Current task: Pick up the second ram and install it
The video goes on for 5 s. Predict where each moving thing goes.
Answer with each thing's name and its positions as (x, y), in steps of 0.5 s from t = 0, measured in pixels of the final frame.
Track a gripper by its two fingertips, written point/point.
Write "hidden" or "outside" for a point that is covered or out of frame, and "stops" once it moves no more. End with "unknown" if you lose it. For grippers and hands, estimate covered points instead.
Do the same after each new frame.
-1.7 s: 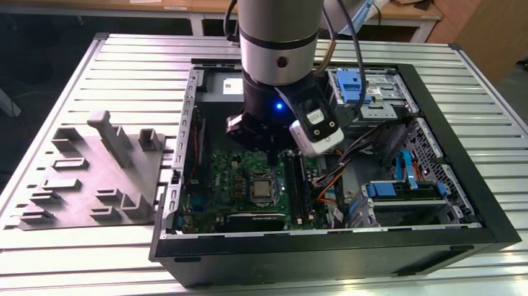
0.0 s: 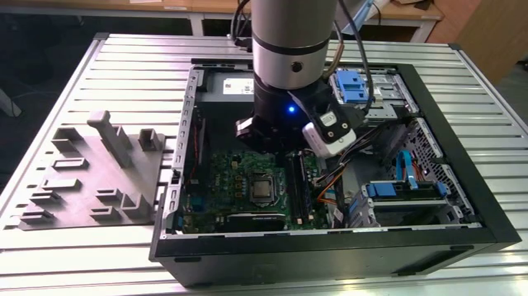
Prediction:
RAM stick: (281, 162) (290, 163) (297, 164) (299, 164) (299, 165) (299, 165) stops
gripper: (280, 166)/(279, 166) (287, 166)/(287, 166) (295, 166)/(294, 166) (296, 166)/(295, 166) (296, 167)/(295, 167) stops

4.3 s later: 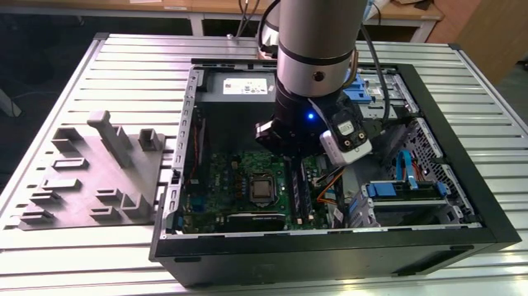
RAM stick: (299, 167) (300, 168) (300, 171) (300, 172) (300, 174) (300, 176) (300, 178) (301, 180) stops

